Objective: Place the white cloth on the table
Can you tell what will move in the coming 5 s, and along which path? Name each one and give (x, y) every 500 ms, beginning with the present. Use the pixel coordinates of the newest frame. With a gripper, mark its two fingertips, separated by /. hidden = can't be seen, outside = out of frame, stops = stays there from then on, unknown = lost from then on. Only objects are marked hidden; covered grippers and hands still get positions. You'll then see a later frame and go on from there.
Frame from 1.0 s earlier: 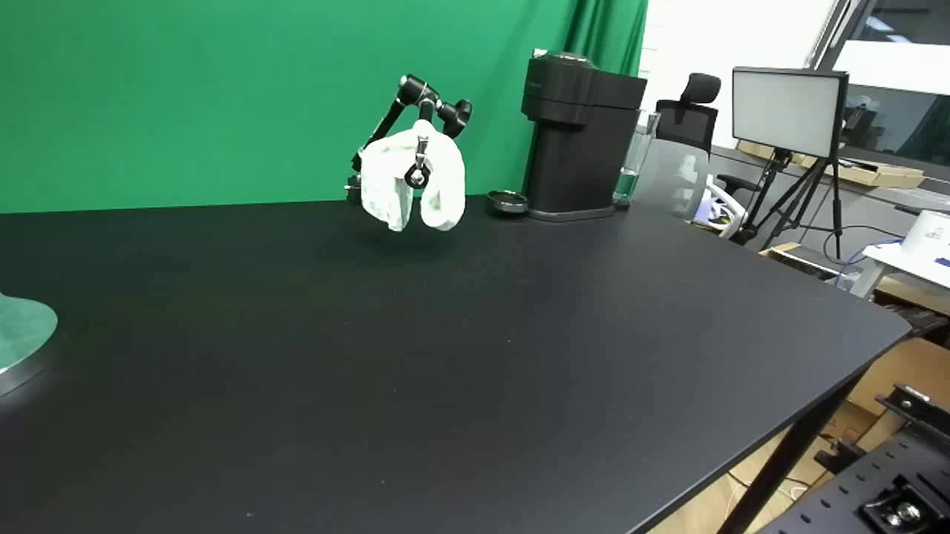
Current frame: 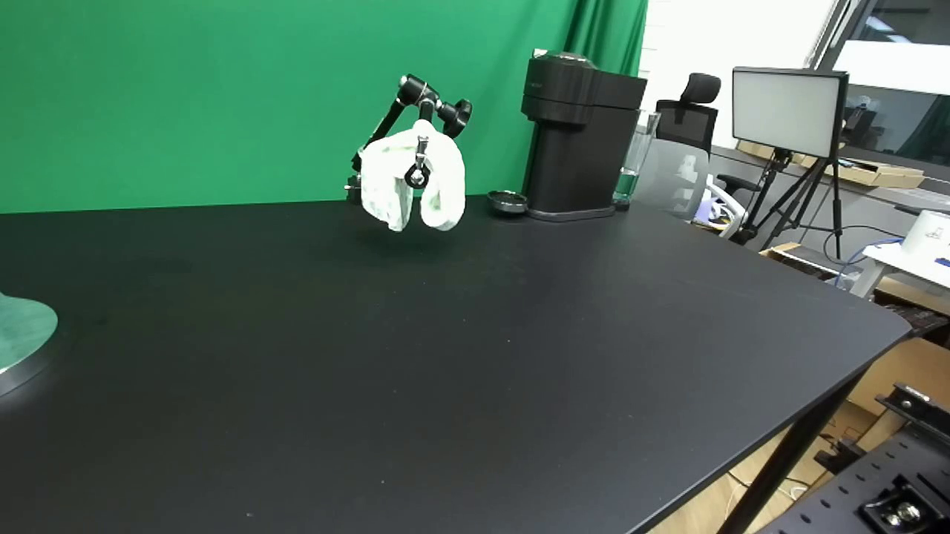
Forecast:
white cloth: (413, 175) (413, 175) (413, 175) (413, 175) (413, 175) (413, 175) (413, 175) (412, 178) (411, 183) (410, 189) (399, 201)
black robot gripper: outside outside (572, 0)/(637, 22) (493, 28)/(562, 38) (490, 29)/(559, 39) (475, 51)/(544, 59) (418, 102)/(482, 110) (390, 128)/(443, 137) (391, 136)/(425, 142) (393, 143)/(408, 146) (370, 163)/(377, 165)

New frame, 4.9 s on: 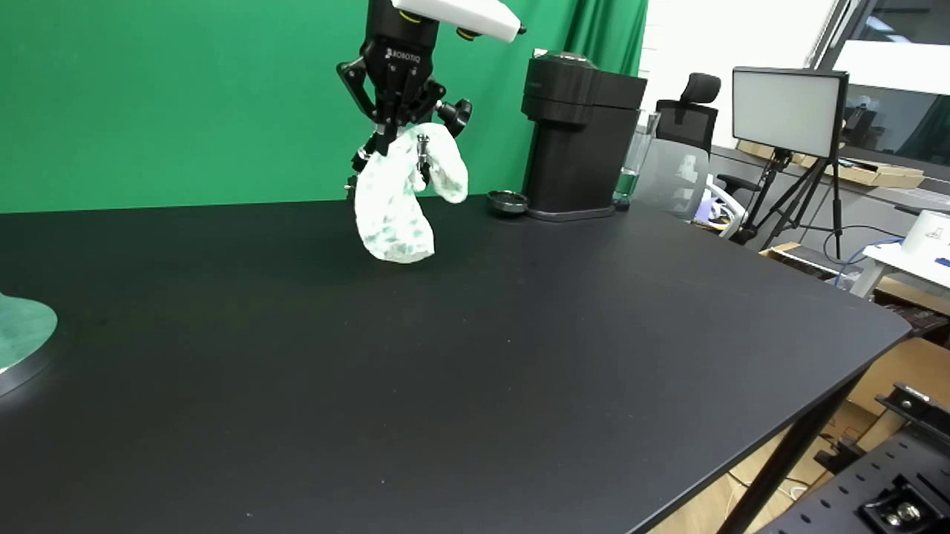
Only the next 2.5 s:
white cloth: (405, 196) (382, 218) (374, 283) stops
black robot gripper: (380, 154)/(386, 156) (345, 190)/(353, 191) (334, 257)/(349, 255) (323, 258)/(365, 239) (316, 259)/(377, 229) (315, 258)/(382, 228)

